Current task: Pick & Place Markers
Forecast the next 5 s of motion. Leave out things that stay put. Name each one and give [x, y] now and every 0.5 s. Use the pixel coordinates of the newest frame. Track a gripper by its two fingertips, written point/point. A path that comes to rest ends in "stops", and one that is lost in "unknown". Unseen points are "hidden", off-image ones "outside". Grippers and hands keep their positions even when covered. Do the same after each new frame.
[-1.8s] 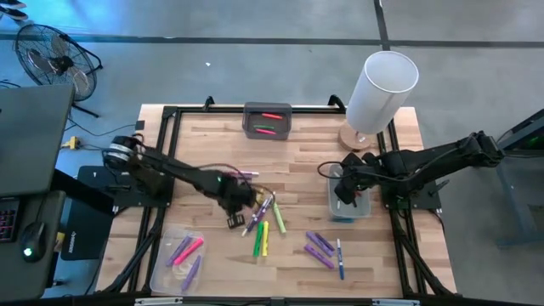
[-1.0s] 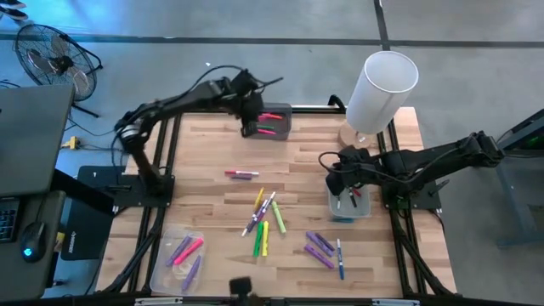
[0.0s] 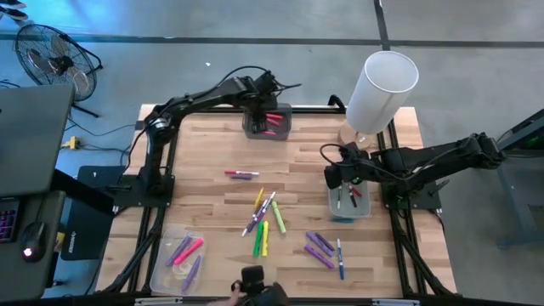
purple highlighter: [320, 257] [320, 257] [320, 257] [320, 257] hidden hidden hidden hidden [304, 231] [279, 198] [266, 181]
robot's left gripper: [263, 112]/[264, 118] [271, 157]/[272, 160] [265, 208]/[265, 209] [232, 199]/[232, 199] [222, 194]/[222, 194] [221, 196]/[221, 196] [220, 197]/[220, 197] [221, 197]/[221, 197] [236, 196]/[235, 205] [260, 182]/[257, 196] [278, 175]/[277, 189]
robot's right gripper: [326, 168]/[331, 166] [326, 174]/[330, 170] [325, 173]/[329, 169] [314, 179]/[314, 178] [298, 209]/[298, 208] [310, 252]/[313, 244] [313, 261]/[315, 255] [310, 258]/[311, 255] [279, 238]/[280, 235] [267, 195]/[269, 191] [262, 181]/[263, 177]

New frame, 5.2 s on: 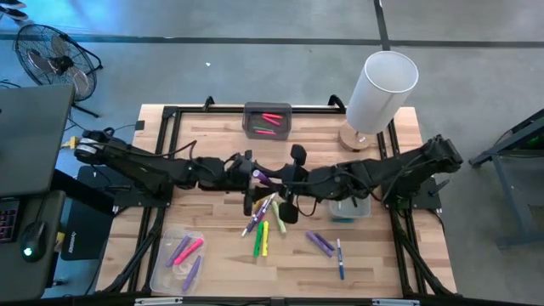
purple highlighter: [264, 179] [259, 178] [240, 188] [201, 227] hidden [185, 254] [186, 255] [187, 256] [186, 256] stops
robot's left gripper: [280, 175]/[281, 189] [280, 183]/[281, 187] [250, 192]/[252, 194] [194, 252]/[197, 253] [176, 266]/[180, 268] [166, 265]/[169, 268] [159, 248]/[166, 259] [173, 219]/[177, 229] [193, 191]/[196, 201] [208, 190]/[210, 200] [210, 192]/[212, 202]
robot's right gripper: [262, 180]/[263, 176] [262, 181]/[263, 176] [270, 185]/[272, 172] [275, 186]/[277, 173] [271, 180]/[274, 168] [271, 182]/[276, 171] [271, 193]/[277, 183] [258, 198]/[262, 191] [258, 199]/[263, 193] [277, 214]/[283, 209] [283, 220]/[287, 217]

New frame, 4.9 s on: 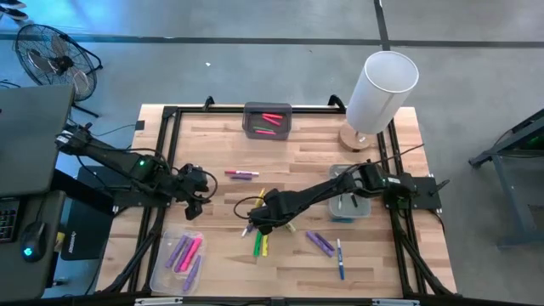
light green highlighter: [285, 219] hidden [273, 176] [263, 188] [270, 187] [270, 188] [271, 190] hidden hidden hidden [192, 262]
robot's left gripper: [209, 191]/[211, 201] [224, 193]/[225, 203] [261, 188]/[261, 201] [282, 182]/[284, 196] [288, 188]/[290, 196] [288, 191]/[289, 195] [270, 196]/[272, 199] [215, 238]/[218, 241] [184, 260]/[190, 262] [194, 250]/[203, 254] [226, 193]/[226, 193]
robot's right gripper: [282, 219]/[288, 216] [277, 208]/[279, 206] [271, 174]/[273, 171] [265, 191]/[265, 188] [272, 194]/[272, 190] [272, 196]/[272, 188] [281, 183]/[282, 170] [291, 186]/[293, 174] [291, 184]/[293, 172] [291, 175]/[294, 163] [263, 172]/[267, 163]

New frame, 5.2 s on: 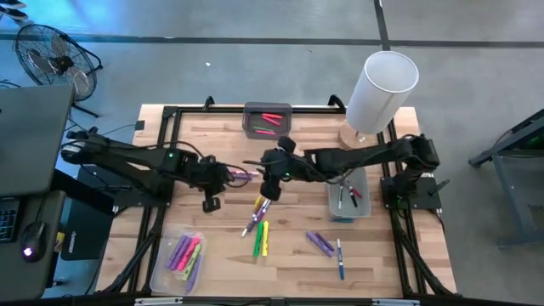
pink and white marker: [241, 173] [241, 173] [241, 173] [246, 177] [256, 172] hidden hidden [346, 189] stops
robot's left gripper: [225, 189]/[225, 189] [218, 177]/[218, 177] [211, 168]/[211, 168] [211, 168]/[211, 168] [211, 167]/[211, 168] [211, 162]/[211, 162] [223, 159]/[225, 166] [240, 165]/[242, 174] [245, 172]/[246, 181] [243, 179]/[244, 182] [244, 179]/[244, 180]
robot's right gripper: [257, 170]/[261, 160] [254, 160]/[257, 152] [253, 169]/[254, 161] [257, 179]/[257, 174] [267, 175]/[267, 174] [300, 161]/[300, 161] [344, 193]/[345, 193] [352, 203]/[356, 201] stops

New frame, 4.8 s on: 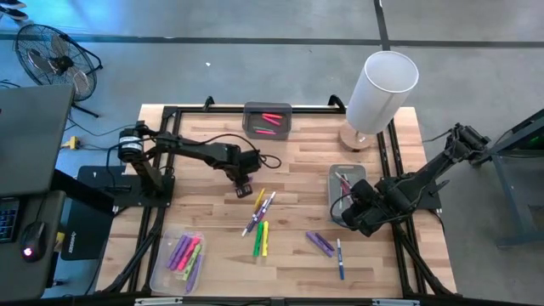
purple crayon: [243, 179] hidden hidden hidden hidden hidden [262, 121] stops
robot's left gripper: [244, 181]/[244, 182] [258, 154]/[259, 155] [265, 117]/[266, 118] [267, 119]/[270, 125] [280, 170]/[280, 170] [253, 203]/[253, 203] [222, 195]/[222, 195] stops
robot's right gripper: [352, 206]/[357, 201] [351, 202]/[356, 197] [350, 189]/[355, 186] [349, 186]/[355, 183] [347, 188]/[349, 186] [337, 197]/[337, 197] [334, 219]/[334, 219] [357, 266]/[358, 265] [340, 264]/[346, 262] [345, 264]/[346, 264] [352, 256]/[354, 255]

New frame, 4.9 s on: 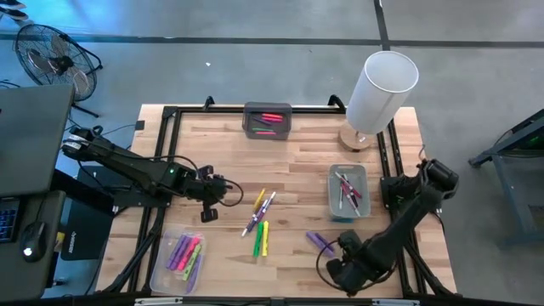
robot's left gripper: [223, 198]/[223, 198] [225, 198]/[225, 198] [225, 200]/[225, 200] [226, 200]/[226, 200] [227, 200]/[227, 200] [231, 201]/[231, 201] [234, 199]/[234, 199] [233, 199]/[233, 199] [233, 199]/[233, 199] [233, 200]/[233, 200] [244, 198]/[244, 198]
robot's right gripper: [353, 262]/[354, 262] [343, 212]/[345, 211] [346, 196]/[347, 196] [342, 198]/[347, 196] [344, 217]/[344, 217] [363, 247]/[363, 247] [359, 232]/[359, 232] [357, 226]/[357, 226] [343, 223]/[343, 223] [341, 226]/[341, 226] [357, 238]/[357, 238]

